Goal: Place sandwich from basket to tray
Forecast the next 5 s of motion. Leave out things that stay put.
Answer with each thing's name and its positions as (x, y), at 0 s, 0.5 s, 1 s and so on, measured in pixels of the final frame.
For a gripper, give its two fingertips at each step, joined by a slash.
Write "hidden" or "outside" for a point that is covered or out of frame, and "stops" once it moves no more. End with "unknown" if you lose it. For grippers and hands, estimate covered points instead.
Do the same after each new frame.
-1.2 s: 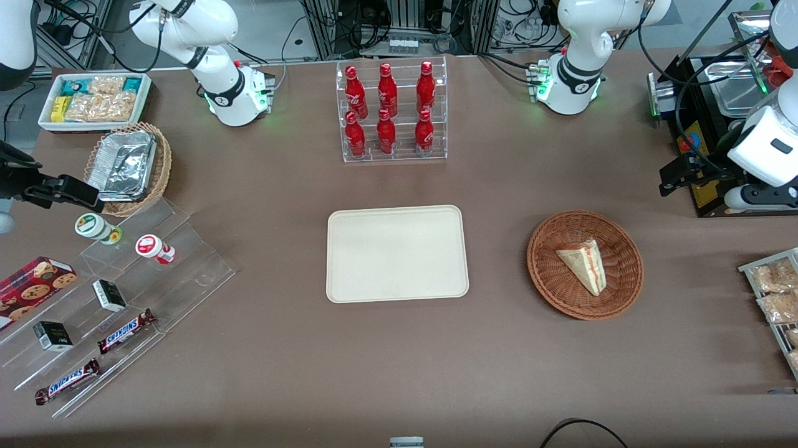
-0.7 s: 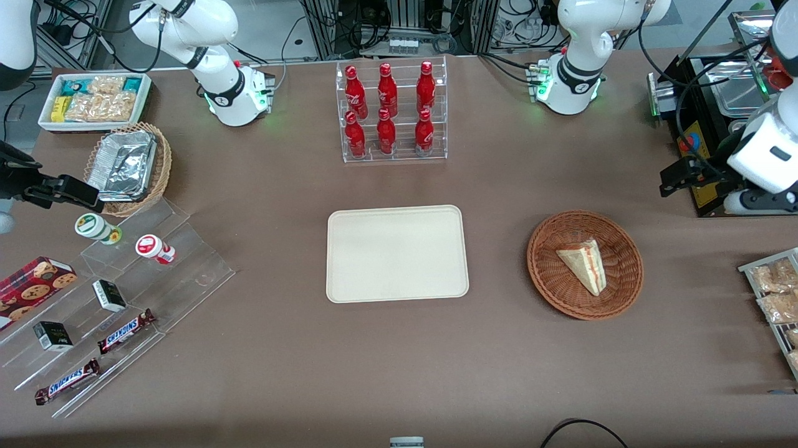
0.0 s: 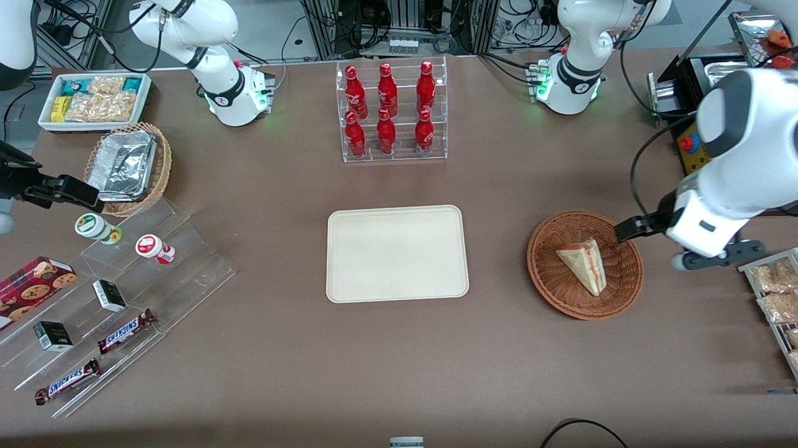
triangular sandwich: (583, 265) (583, 265) (583, 265) (583, 265) (583, 265) (583, 265) (589, 266) (559, 261) (514, 256) (445, 254) (406, 251)
gripper: (620, 239)/(662, 230) (594, 258)/(630, 243) (582, 259)/(613, 243) (580, 256)/(609, 240) (575, 259)/(603, 244) (574, 259)/(596, 247) (584, 257)/(592, 252) (586, 240)/(592, 237) (509, 227)/(515, 226) (435, 231)/(441, 230) (400, 231)/(406, 231)

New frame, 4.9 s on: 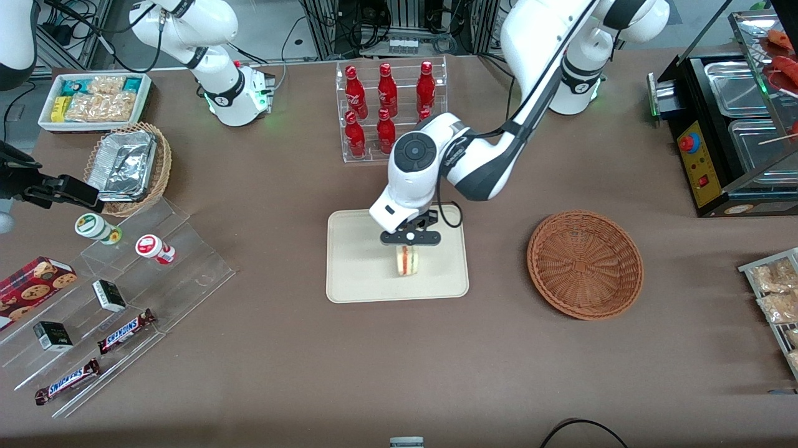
gripper: (405, 231)/(410, 231) (397, 231)/(402, 231) (400, 232)/(405, 232) (392, 234)/(410, 234) (389, 239)/(426, 237) (479, 224)/(523, 219) (589, 210)/(639, 208) (673, 189)/(726, 191) (678, 171)/(732, 174) stops

